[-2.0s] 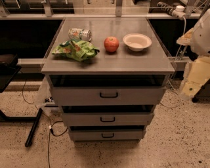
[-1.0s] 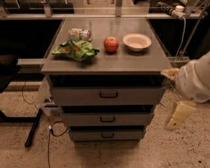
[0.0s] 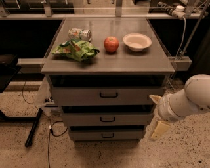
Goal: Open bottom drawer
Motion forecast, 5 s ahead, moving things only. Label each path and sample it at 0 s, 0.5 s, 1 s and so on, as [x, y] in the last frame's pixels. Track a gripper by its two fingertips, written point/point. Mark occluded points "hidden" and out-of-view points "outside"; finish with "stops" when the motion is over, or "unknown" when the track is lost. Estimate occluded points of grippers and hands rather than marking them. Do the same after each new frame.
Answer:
white robot gripper with yellow fingers: [149, 96]/[151, 140] [147, 101]/[147, 142] [146, 107]/[144, 145] [145, 114]/[142, 148] [144, 116]/[141, 149] [142, 119]/[139, 151] [140, 122]/[137, 152] [137, 124]/[136, 153] [134, 126]/[135, 154] [132, 126]/[133, 153] [131, 126]/[131, 153]

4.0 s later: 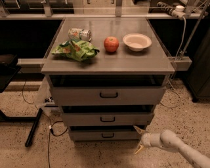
white robot gripper with yellow fingers: [134, 126]/[135, 154] [132, 126]/[133, 153] [131, 126]/[131, 153] [131, 126]/[129, 152] [133, 125]/[129, 149] [133, 125]/[128, 146] [134, 124]/[127, 144] [132, 125]/[127, 138] [128, 127]/[126, 135] [128, 129]/[127, 136] [128, 130]/[127, 137]

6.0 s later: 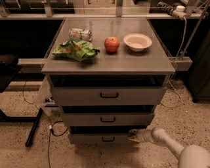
white robot gripper with yellow fingers: [129, 131]/[127, 138] [129, 131]/[128, 138] [131, 130]/[129, 141] [134, 126]/[130, 145] [137, 125]/[131, 148] [135, 129]/[132, 141] [134, 133]/[133, 140] [134, 134]/[132, 141] [133, 134]/[132, 141] [133, 131]/[131, 142] [134, 132]/[133, 143]

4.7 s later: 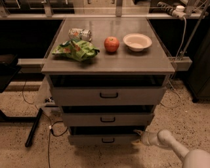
grey drawer with black handle: [108, 136] [108, 137] [108, 138] [108, 139] [107, 140] stops
white robot gripper with yellow fingers: [133, 131]/[131, 143] [135, 133]/[133, 143] [137, 135]/[136, 143] [138, 137]/[137, 144] [138, 140]/[137, 146] [139, 141]/[138, 148] [139, 141]/[138, 148] [139, 139]/[138, 152] [140, 135]/[137, 163] [138, 137]/[135, 165] [136, 139]/[132, 160]

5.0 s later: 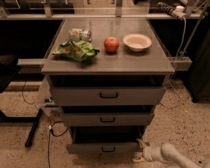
grey drawer with black handle: [108, 141] [108, 142] [108, 144] [108, 144] [108, 144] [108, 144] [108, 143] [108, 145] [108, 147] [108, 148] [108, 149]
white robot gripper with yellow fingers: [136, 139]/[132, 160] [135, 142]/[133, 154] [135, 147]/[134, 153] [135, 147]/[134, 154] [135, 147]/[134, 154] [136, 145]/[135, 161] [136, 142]/[136, 167] [137, 146]/[135, 162] [136, 151]/[136, 161] [136, 155]/[136, 162] [137, 157]/[137, 164]

